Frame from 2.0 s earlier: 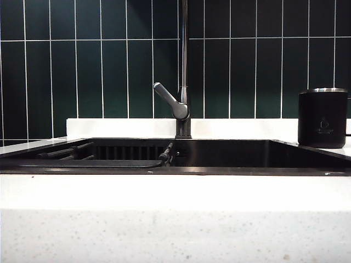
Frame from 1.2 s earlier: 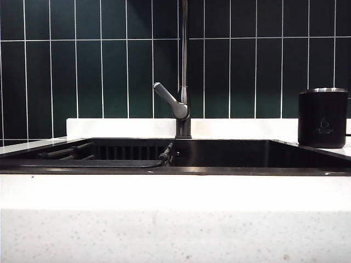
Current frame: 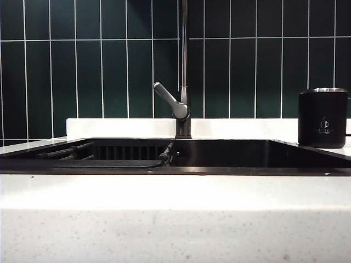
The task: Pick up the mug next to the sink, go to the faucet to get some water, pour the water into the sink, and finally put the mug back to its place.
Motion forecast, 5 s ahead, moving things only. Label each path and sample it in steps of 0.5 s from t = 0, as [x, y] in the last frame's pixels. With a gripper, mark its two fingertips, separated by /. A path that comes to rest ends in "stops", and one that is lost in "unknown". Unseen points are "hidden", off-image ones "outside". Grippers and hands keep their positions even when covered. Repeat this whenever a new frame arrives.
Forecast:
black mug with steel rim: [323, 118] [323, 118] [323, 118] [323, 118] [323, 118] [323, 117] [324, 117] [326, 117] [325, 116] [317, 92] [264, 53]
robot's left gripper: outside outside outside [49, 45]/[60, 43] [71, 50]/[80, 48] [89, 59]/[98, 57] [99, 77]/[107, 74] [100, 82]/[108, 78] [100, 85]/[108, 81] [104, 82]/[111, 79] [122, 73]/[127, 69]
robot's right gripper: outside outside outside outside outside outside outside outside outside outside [289, 41]/[291, 41]

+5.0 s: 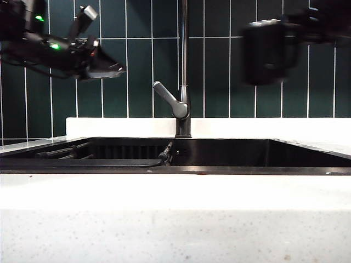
black mug with steel rim: [265, 53] [216, 55] [198, 52] [186, 49] [184, 48] [185, 49] [185, 53] [184, 56] [185, 58] [187, 61] [222, 68]
robot's left gripper: [121, 73]/[127, 69] [142, 81]/[146, 77] [149, 91]/[155, 86] [167, 83]/[173, 80] [168, 83]/[173, 78] [169, 85]/[172, 79] [165, 86]/[170, 82] [164, 89]/[170, 85] [159, 91]/[167, 88] [153, 78]/[161, 75] [136, 22]/[146, 16]
robot's right gripper: [290, 41]/[292, 41] [236, 56]/[238, 56] [221, 51]/[223, 51] [210, 49]/[211, 49] [209, 49]/[210, 49] [209, 49]/[210, 49] [209, 53]/[211, 53] [207, 55]/[208, 55] [207, 56]/[208, 56] [208, 57]/[210, 57] [232, 43]/[233, 42]

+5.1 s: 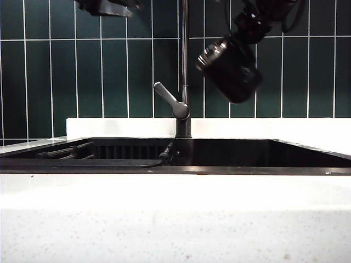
black mug with steel rim: [230, 70] [256, 79] [264, 81] [260, 77] [265, 70] [255, 73] [287, 74] [309, 94] [313, 102] [315, 112] [320, 118]
robot's left gripper: [130, 14]/[141, 7] [113, 69]/[124, 64] [116, 76]/[127, 71] [116, 76]/[128, 71] [116, 76]/[128, 71] [116, 76]/[127, 71] [115, 69]/[127, 63] [116, 69]/[127, 63] [118, 69]/[129, 63] [120, 69]/[131, 63] [119, 71]/[130, 65]
robot's right gripper: [236, 43]/[237, 42] [249, 60]/[249, 58] [243, 54]/[243, 52] [248, 52]/[247, 50] [244, 42]/[244, 41] [245, 44]/[245, 43] [317, 49]/[319, 48] [341, 77]/[343, 76] [345, 90]/[348, 90] [344, 102]/outside [348, 98]/outside

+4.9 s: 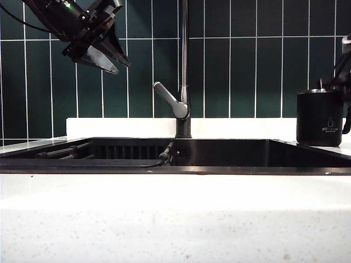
robot's left gripper: [119, 71]/[130, 65] [109, 61]/[110, 61] [70, 7]/[70, 7] outside outside outside outside outside outside stops
robot's right gripper: [347, 102]/outside outside outside outside outside outside outside outside outside stops

